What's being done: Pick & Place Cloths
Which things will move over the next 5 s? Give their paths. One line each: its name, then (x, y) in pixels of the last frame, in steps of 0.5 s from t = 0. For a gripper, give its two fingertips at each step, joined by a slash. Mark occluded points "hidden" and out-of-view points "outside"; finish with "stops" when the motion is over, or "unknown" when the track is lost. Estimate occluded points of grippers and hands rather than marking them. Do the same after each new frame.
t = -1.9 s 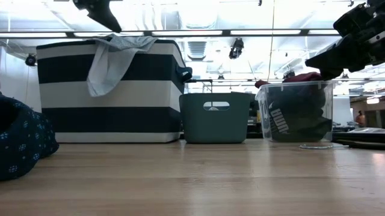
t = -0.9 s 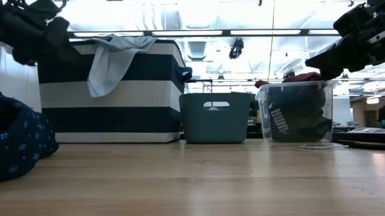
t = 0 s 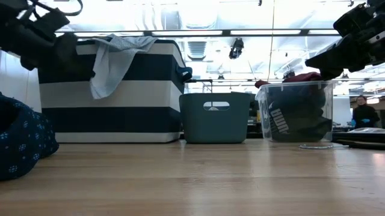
light blue cloth: (115, 62) (117, 62) (125, 43) (123, 29) hidden hidden hidden hidden hidden hidden hidden
striped fabric basket: (111, 91) (111, 91) (111, 91) (111, 91) (111, 91) (111, 91) (111, 91) (111, 91) (107, 90) (104, 89) (102, 89)
robot's left gripper: (87, 76)/(94, 73) (99, 80)/(106, 79) (122, 62)/(123, 62) outside (116, 9)/(116, 9) (123, 37)/(125, 36) (120, 31)/(124, 26) (97, 48)/(102, 47) (101, 51)/(106, 48) (97, 18)/(98, 12) (88, 40)/(87, 35)

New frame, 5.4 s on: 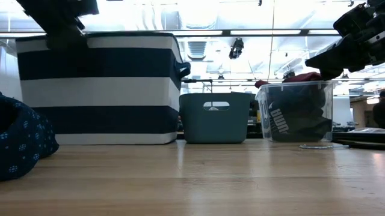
navy patterned cloth: (22, 137) (22, 137) (22, 137) (22, 137) (21, 136) (24, 137) (44, 138) (71, 116) (111, 66) (156, 37) (138, 27)
striped fabric basket: (100, 88) (107, 92) stops
robot's left gripper: (99, 69)/(99, 69) (116, 78)/(116, 78) (109, 43)/(109, 42) outside outside outside outside (65, 107)/(59, 108) outside outside outside

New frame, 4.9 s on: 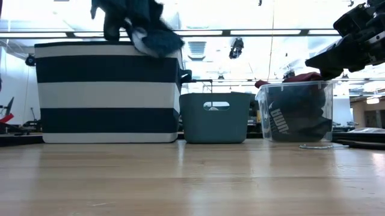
navy patterned cloth: (138, 25) (136, 34) (133, 42) hidden hidden hidden hidden hidden hidden hidden hidden
robot's left gripper: outside (125, 4)/(129, 4) (129, 36)/(132, 38) (123, 48)/(133, 52) (134, 49)/(136, 48) (117, 17)/(117, 17) (119, 80)/(119, 80) (130, 56)/(130, 56) (84, 9)/(84, 9) (42, 1)/(42, 1) (42, 30)/(42, 30)

